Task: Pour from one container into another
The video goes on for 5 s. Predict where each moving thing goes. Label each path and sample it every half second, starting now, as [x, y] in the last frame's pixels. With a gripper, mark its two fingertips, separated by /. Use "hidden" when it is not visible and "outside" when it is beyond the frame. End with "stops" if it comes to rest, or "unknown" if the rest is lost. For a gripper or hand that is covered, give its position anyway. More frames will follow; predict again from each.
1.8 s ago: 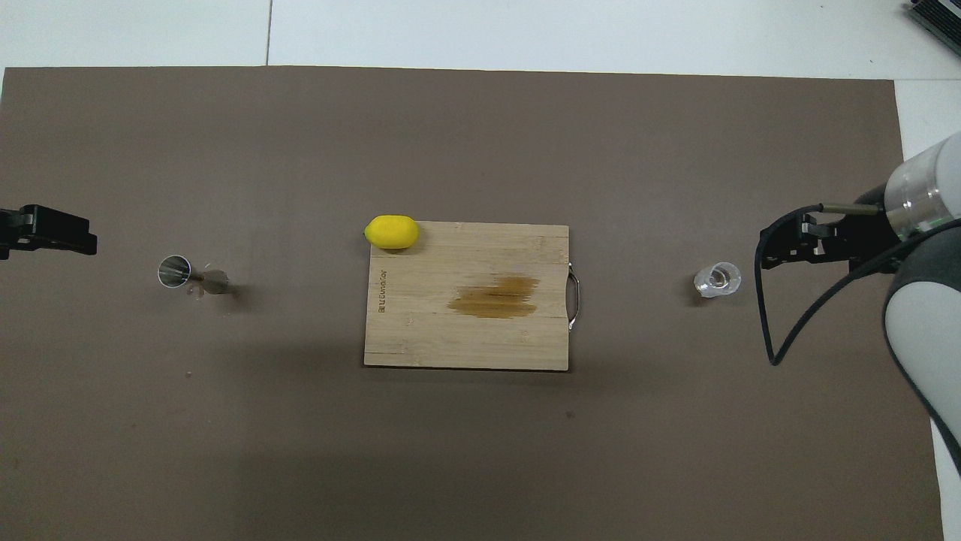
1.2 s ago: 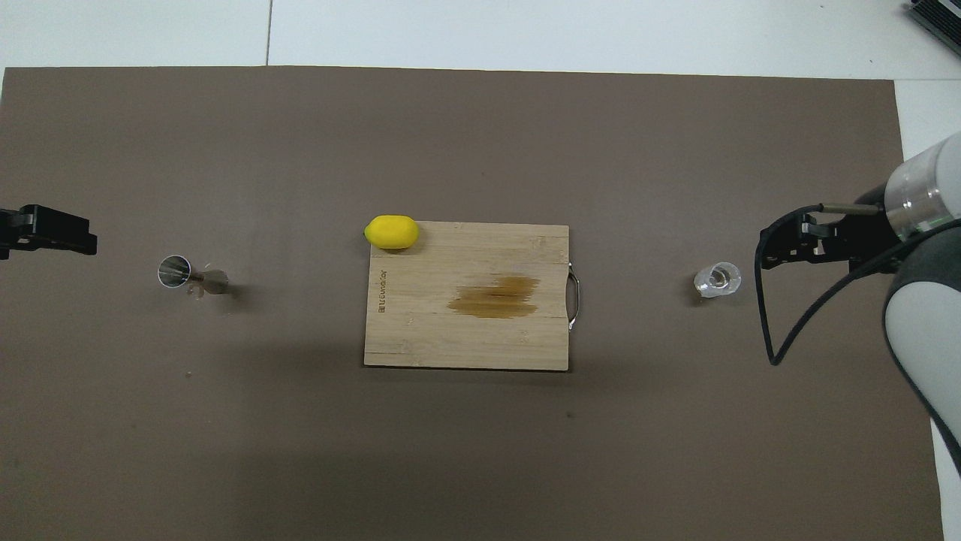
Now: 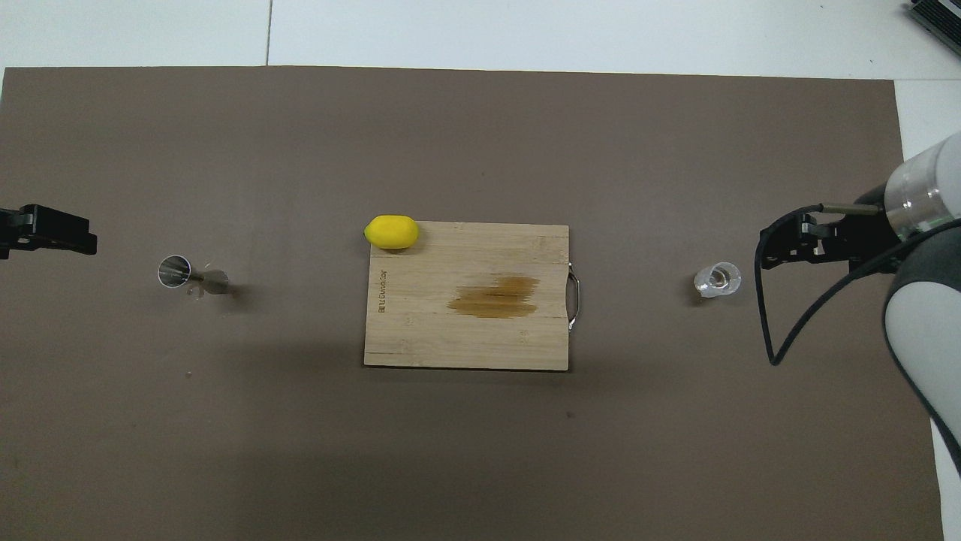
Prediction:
robot's left gripper: [86, 243]/[3, 248] [86, 243]/[3, 248] [91, 232]/[9, 237] [123, 227]/[48, 232] [131, 229]/[58, 233] [146, 235]/[73, 236] [170, 249]/[97, 247] [178, 266]/[110, 266] [152, 276]/[100, 265] [131, 274]/[96, 249] [146, 277]/[134, 236]

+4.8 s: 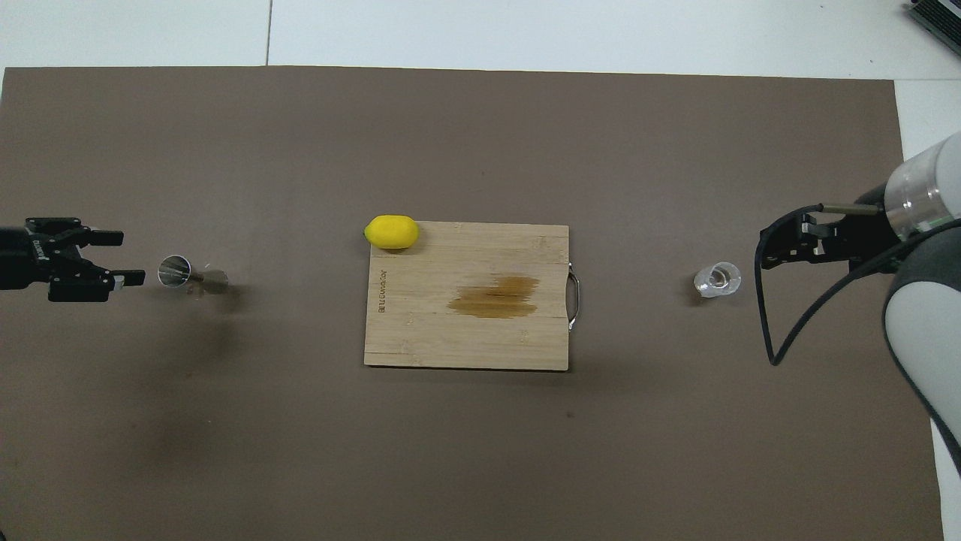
robot's left gripper: [140, 274]/[120, 238] [147, 283]/[143, 234] [175, 300]/[171, 245] [177, 315]/[176, 258] [177, 317]/[176, 261] [177, 307]/[172, 251] [179, 302]/[174, 247] [180, 298]/[174, 248] [181, 291]/[176, 251] stops

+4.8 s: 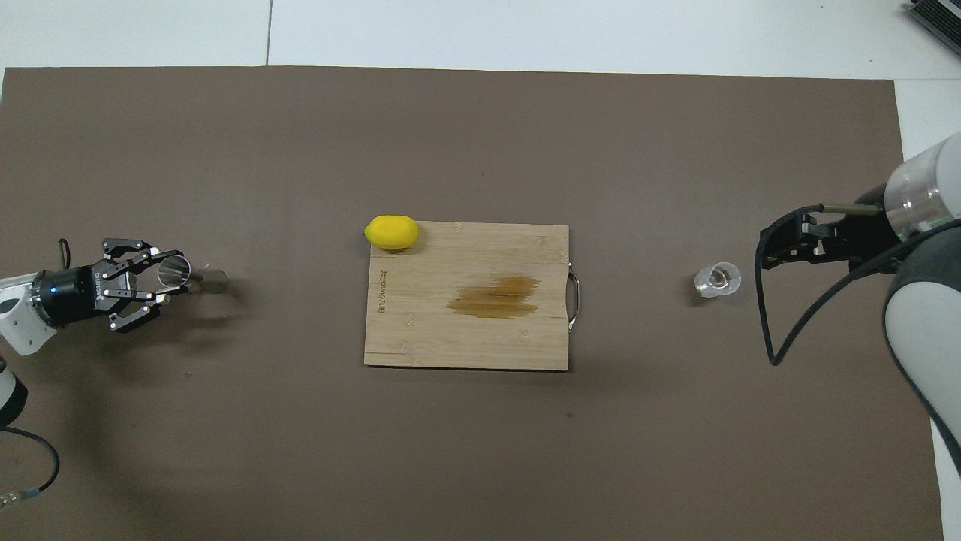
steel jigger: [192, 277] [214, 270] [252, 265] [304, 266] [355, 267] [421, 271] [485, 279] [508, 280] stops
robot's left gripper: [183, 285]/[179, 255] [191, 281]/[187, 251] [240, 272]/[240, 241] [297, 274]/[301, 243] [347, 275]/[351, 244] [415, 273]/[417, 242] [494, 287]/[493, 256] [515, 288]/[511, 256] stops

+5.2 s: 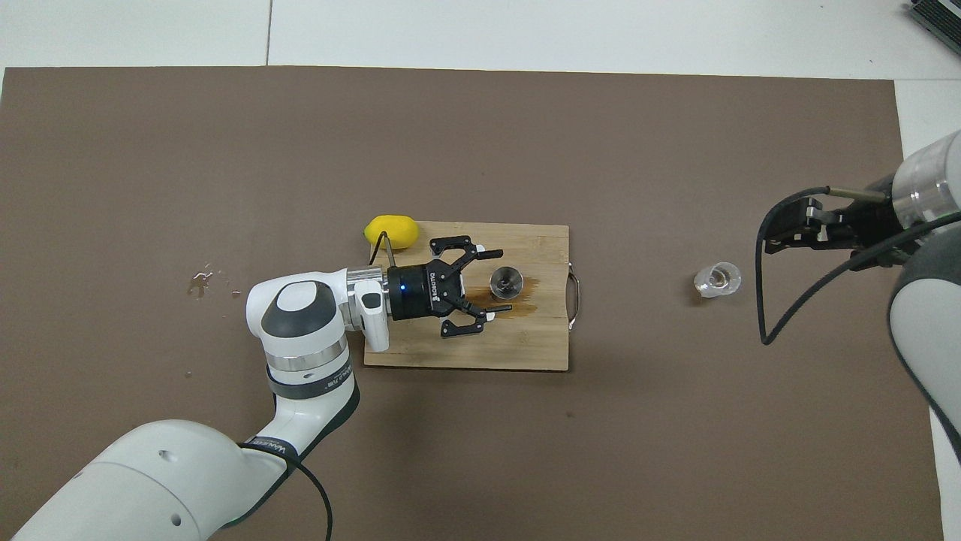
small clear glass: [718, 280] [718, 280] [718, 280] [718, 280] [718, 280] [718, 280] [718, 280] [718, 281] [703, 261] [631, 241] [579, 241]
robot's left gripper: [510, 301]/[502, 253] [488, 294]/[477, 237] [427, 298]/[419, 241] [343, 314]/[343, 255] [240, 321]/[251, 261] [131, 308]/[152, 244] [46, 320]/[71, 247] [50, 309]/[67, 228] [94, 297]/[76, 224] [89, 289]/[39, 238] [53, 283]/outside
robot's right gripper: [850, 260]/[771, 245] [849, 278]/[789, 233] [823, 295]/[790, 234] [789, 302]/[767, 246] [762, 312]/[745, 262] [747, 312]/[731, 263] [728, 307]/[716, 259] [717, 300]/[708, 266] [702, 277]/[695, 248] [629, 259]/[625, 228] [583, 261]/[578, 230]

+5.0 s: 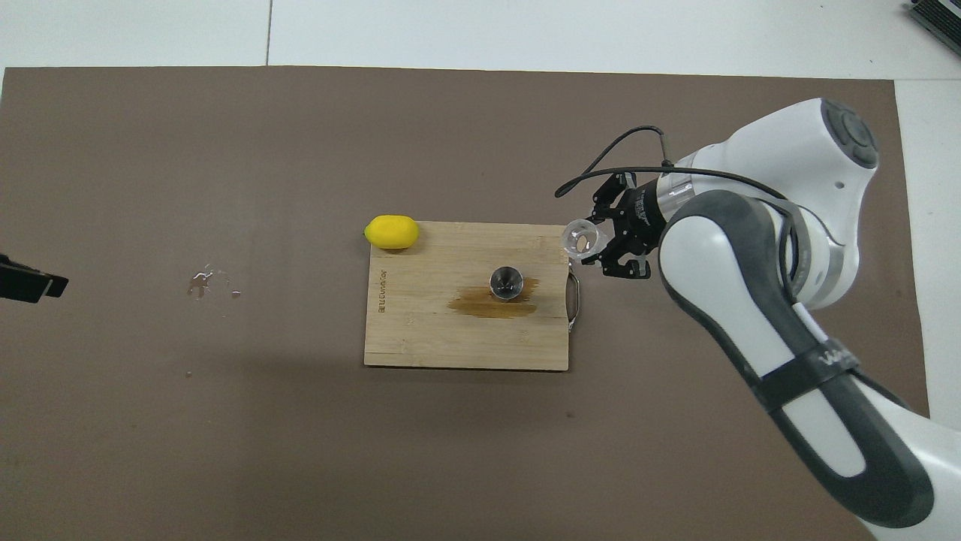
small clear glass: [581, 240] [543, 255] [535, 264] [528, 274] [523, 281] [526, 276] [526, 271] [531, 261] [610, 254] [678, 265] [715, 275]
robot's left gripper: [54, 284]/outside [48, 270]/outside [59, 274]/outside [52, 270]/outside [34, 267]/outside [41, 266]/outside [45, 266]/outside stops
robot's right gripper: [585, 260]/[580, 229] [551, 272]/[544, 241] [547, 278]/[537, 248] [548, 279]/[536, 250] [545, 283]/[531, 254] [550, 278]/[536, 248] [546, 278]/[537, 247] [551, 272]/[546, 241] [609, 272]/[605, 242] [679, 277]/[676, 248] [713, 292]/[709, 264]

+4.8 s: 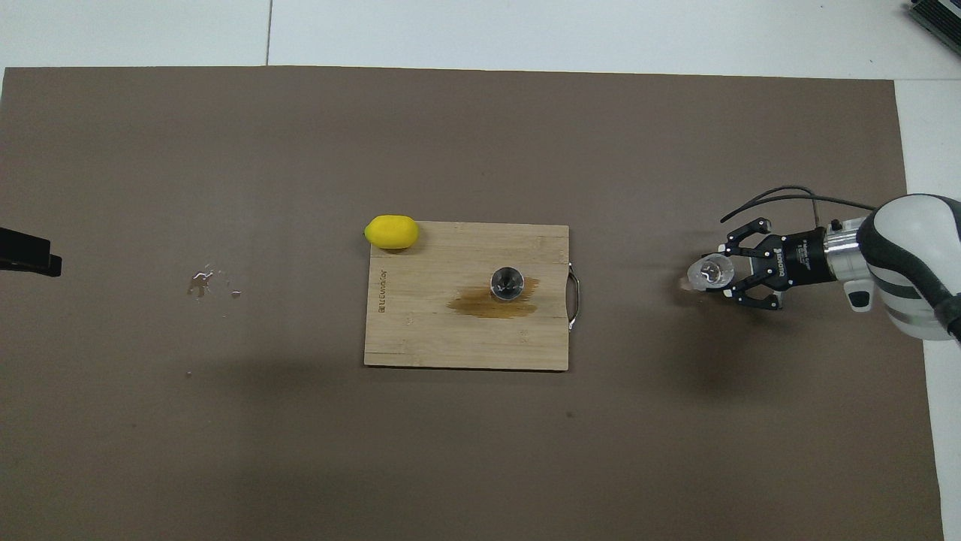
robot's left gripper: [49, 265]/outside [66, 264]/outside [119, 261]/[37, 263] [111, 259]/[26, 260] [133, 259]/[48, 258] [148, 240]/[66, 237] [129, 244]/[46, 245] [106, 261]/[23, 265] stops
robot's right gripper: [706, 288]/[702, 260] [720, 292]/[717, 264] [745, 302]/[740, 251] [772, 299]/[762, 245] [738, 315]/[697, 277] [739, 287]/[681, 267] [816, 250]/[742, 227] [852, 270]/[771, 253] [852, 289]/[769, 274] [848, 297]/[766, 282] [851, 284]/[770, 275]

